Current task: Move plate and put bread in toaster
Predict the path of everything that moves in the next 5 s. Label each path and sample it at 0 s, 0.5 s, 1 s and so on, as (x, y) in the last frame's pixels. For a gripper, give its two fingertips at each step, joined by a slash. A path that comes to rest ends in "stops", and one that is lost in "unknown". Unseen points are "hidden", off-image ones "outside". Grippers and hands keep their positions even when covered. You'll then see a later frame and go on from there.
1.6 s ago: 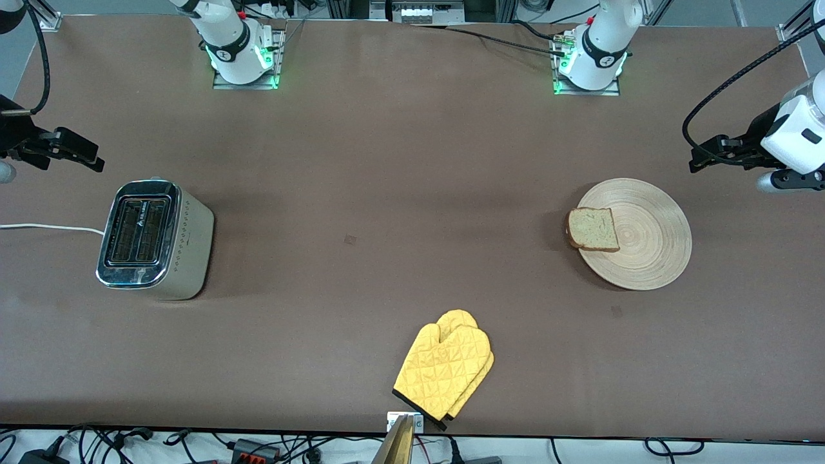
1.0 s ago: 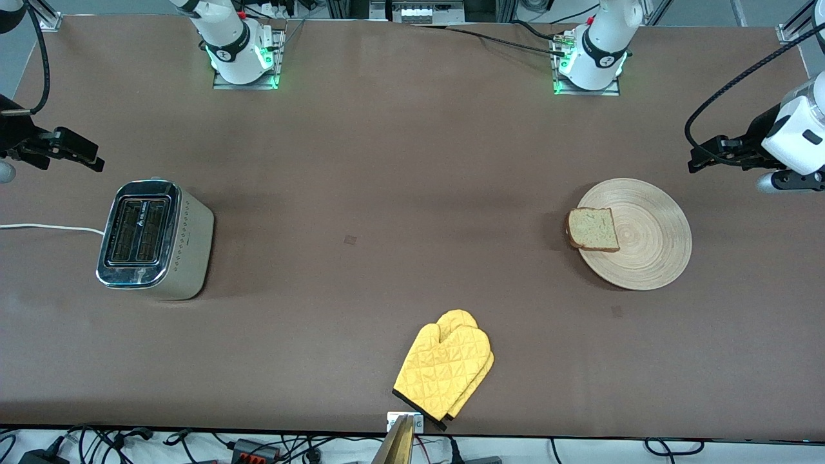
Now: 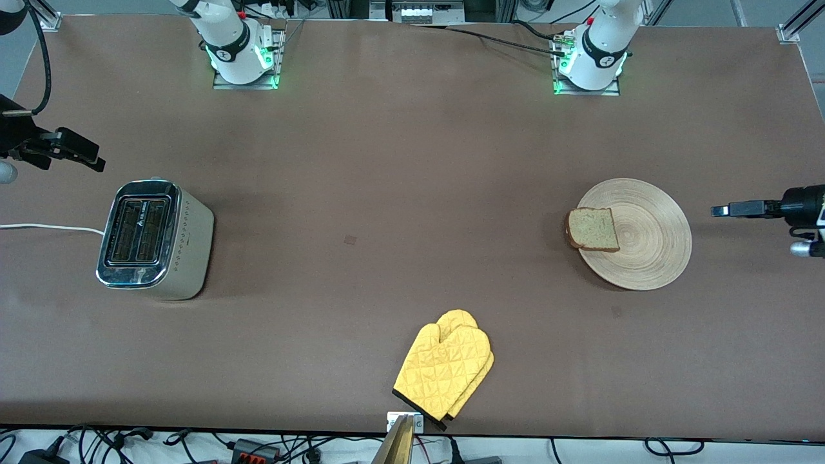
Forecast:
round wooden plate: (633, 233) (633, 233) (633, 233) (633, 233) (633, 233) (631, 234) (628, 234) (617, 235) (594, 237) (564, 241) (511, 254)
slice of bread: (593, 229) (593, 229) (593, 229) (593, 229) (593, 229) (590, 230) (586, 231) (574, 232) (551, 231) (520, 233) (466, 245)
robot's left gripper: (713, 212)/(735, 214) (704, 219)/(722, 223) (691, 210)/(702, 213) (675, 209)/(684, 210) (670, 210)/(677, 212) (669, 215)/(676, 216) (669, 215)/(671, 216) (667, 216)/(667, 216) (649, 217)/(649, 217) (613, 224)/(613, 224) (562, 236)/(562, 236)
robot's right gripper: (51, 165)/(100, 168) (48, 170)/(98, 172) (55, 171)/(104, 173) (84, 179)/(132, 179) (112, 196)/(159, 195) (141, 213)/(186, 210) (146, 217)/(191, 212) (165, 223)/(209, 217) (167, 223)/(212, 217) (170, 221)/(215, 217) (175, 221)/(219, 216)

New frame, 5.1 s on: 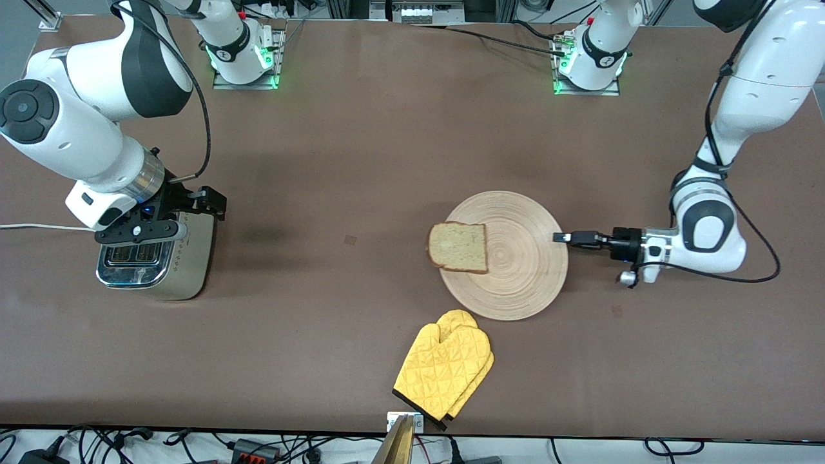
round wooden plate: (504, 255) (465, 247) (427, 240) (388, 232) stops
slice of bread: (459, 246) (421, 240) (384, 233) (346, 227) (347, 228) (349, 228) (354, 228) stops
robot's left gripper: (555, 237)/(555, 237) (488, 236)/(489, 236) (450, 223)/(452, 223) (438, 214)/(439, 215) (436, 215)/(438, 215) (436, 216)/(443, 218) (481, 224)/(487, 226) (564, 226)/(571, 229) (632, 216)/(650, 221) (680, 190)/(712, 197) (682, 183)/(729, 193)
robot's right gripper: (175, 221)/(219, 217) (181, 222)/(225, 217) (189, 221)/(233, 215) (205, 221)/(247, 216) (216, 224)/(255, 219) (236, 224)/(274, 221) (274, 233)/(308, 232) (287, 230)/(319, 230) (304, 224)/(330, 227) (311, 221)/(335, 225) (318, 220)/(340, 223)

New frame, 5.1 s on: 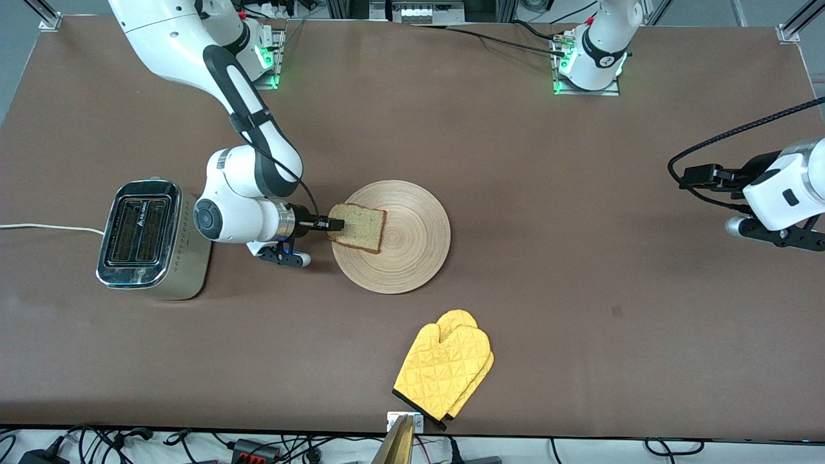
slice of bread: (356, 228) (356, 228) (354, 229) (348, 232) (328, 234) (240, 227) (159, 219) (137, 218) (127, 219) (130, 223) (134, 226)
robot's left gripper: (682, 183)/(729, 193) (705, 191)/(757, 194) (688, 171)/(739, 169) (685, 172)/(733, 168) stops
robot's right gripper: (318, 220)/(341, 223) (322, 220)/(340, 223) (329, 221)/(337, 223) (332, 227)/(336, 227) (304, 225)/(307, 225) (209, 219)/(213, 219) (125, 205)/(129, 206) (95, 207)/(100, 207) (100, 209)/(105, 209) (101, 213)/(106, 213) (106, 221)/(110, 221)

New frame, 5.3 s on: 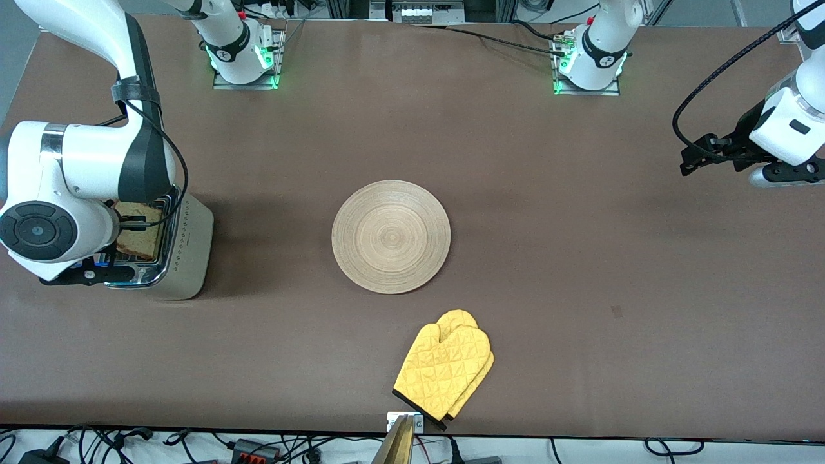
robot's right gripper: (112, 221)/(117, 221) (128, 223)/(132, 223) (108, 225)/(141, 226) (71, 225)/(124, 229) (56, 214)/(106, 219) (49, 214)/(99, 219) (26, 208)/(77, 213) (41, 181)/(90, 185) (42, 176)/(91, 179) (47, 164)/(96, 167) (44, 161)/(94, 164)

